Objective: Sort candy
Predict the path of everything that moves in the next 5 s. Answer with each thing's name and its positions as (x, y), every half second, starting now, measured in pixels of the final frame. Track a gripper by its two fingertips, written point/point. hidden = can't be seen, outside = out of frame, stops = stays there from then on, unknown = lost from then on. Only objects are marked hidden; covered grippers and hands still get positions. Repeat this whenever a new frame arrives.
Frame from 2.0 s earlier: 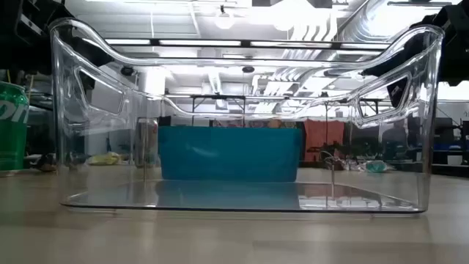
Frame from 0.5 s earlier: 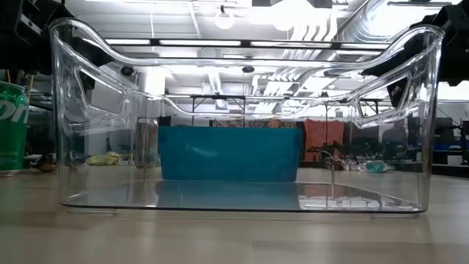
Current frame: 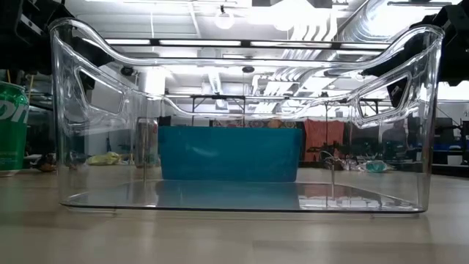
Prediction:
teal wrapped candy: (375, 166) (375, 166) (375, 166) (375, 166) (375, 166) (357, 142) (339, 118) (313, 101) (257, 117) hidden hidden
robot's right gripper: (364, 71)/(364, 71) (364, 71)/(364, 71) (367, 26)/(367, 26) (330, 85)/(333, 88) (367, 155)/(379, 152) (366, 162)/(378, 159) (377, 164)/(377, 164) (306, 78)/(306, 78) (257, 78)/(258, 80) (276, 57)/(274, 74) outside

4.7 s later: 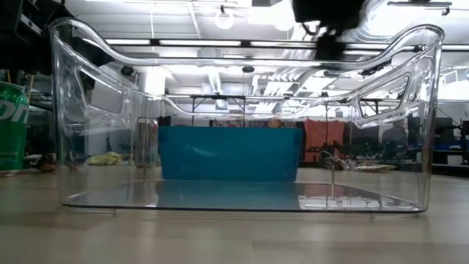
robot's left gripper: (116, 57)/(116, 57) (116, 58)/(116, 58) (116, 57)/(116, 57) (116, 57)/(116, 57) (116, 57)/(116, 57) (116, 58)/(116, 57) (116, 58)/(116, 57) (115, 13)/(115, 13) (137, 7)/(138, 6) (85, 84)/(95, 84) (54, 133)/(64, 138)
robot's right gripper: (344, 36)/(335, 64) outside outside outside (412, 3)/(412, 3) (257, 69)/(257, 69) (243, 59)/(247, 73) (241, 52)/(247, 71) (243, 63)/(250, 78) (256, 76)/(261, 89) (257, 77)/(262, 90)

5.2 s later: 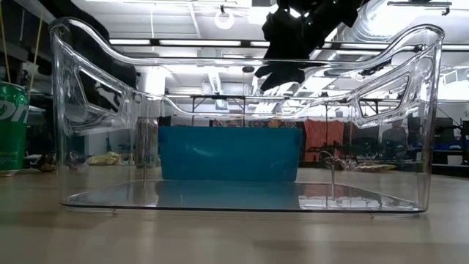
yellow-green wrapped candy: hidden hidden hidden (161, 39) (182, 55) (203, 70) (219, 83) hidden hidden hidden hidden
robot's left gripper: (59, 146)/(70, 150) (60, 161)/(70, 166) (84, 138)/(85, 138) (169, 37)/(169, 37) (209, 80)/(210, 78) (217, 78)/(222, 62) (223, 71)/(225, 57) (230, 61)/(232, 48) (220, 45)/(224, 30) (200, 36)/(204, 20) (194, 32)/(198, 15)
robot's right gripper: (257, 78)/(262, 91) (257, 78)/(262, 91) (257, 78)/(262, 91) (255, 57)/(260, 70) (261, 45)/(266, 59) (264, 49)/(269, 63) (264, 48)/(269, 63) (262, 41)/(266, 58) (262, 50)/(272, 64) (332, 111)/(349, 112) (343, 160)/(362, 159)

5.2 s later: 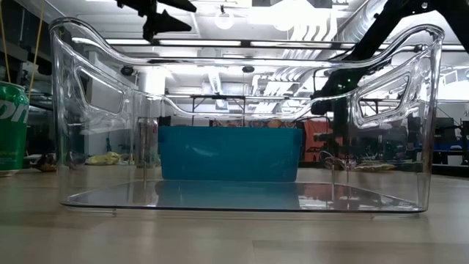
pink wrapped candy: (350, 164) (343, 154) (297, 78) (243, 95) hidden hidden hidden hidden hidden hidden hidden
yellow-green wrapped candy: hidden hidden hidden hidden hidden hidden hidden hidden hidden (163, 70) (197, 43)
robot's left gripper: (191, 29)/(195, 13) (184, 18)/(189, 2) (177, 18)/(184, 4) (179, 22)/(186, 9) (170, 33)/(179, 22) (129, 103)/(142, 104) (127, 147)/(137, 148) (120, 162)/(129, 163) (132, 151)/(133, 151) (160, 68)/(160, 68) (195, 52)/(195, 52)
robot's right gripper: (341, 165)/(359, 164) (343, 148)/(344, 148) (299, 63)/(299, 64) (247, 87)/(248, 90) (252, 66)/(257, 81) (261, 53)/(269, 68) (264, 55)/(271, 71) (265, 57)/(273, 72) (265, 59)/(274, 74) (260, 53)/(268, 68) (267, 38)/(273, 53)

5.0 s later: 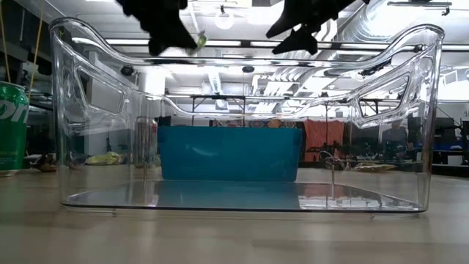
yellow-green wrapped candy: (197, 43) (217, 91) hidden hidden hidden hidden hidden hidden hidden hidden hidden
robot's left gripper: (195, 52)/(195, 52) (204, 72)/(206, 64) (212, 29)/(215, 12) (203, 30)/(209, 15) stops
robot's right gripper: (267, 38)/(273, 53) (268, 37)/(274, 52) (284, 31)/(288, 53) outside outside outside outside outside outside (406, 38)/(406, 38) (253, 32)/(253, 32)

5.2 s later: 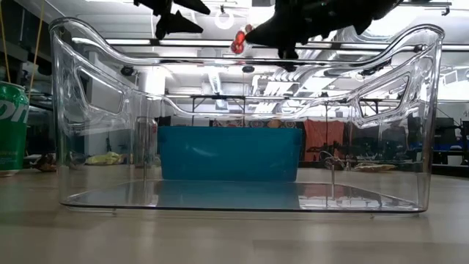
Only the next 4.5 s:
robot's right gripper: (246, 42)/(246, 42) (243, 80)/(243, 80) (240, 72)/(245, 85) (275, 67)/(285, 73) (333, 110)/(344, 117) outside outside outside outside (363, 46)/(363, 46)

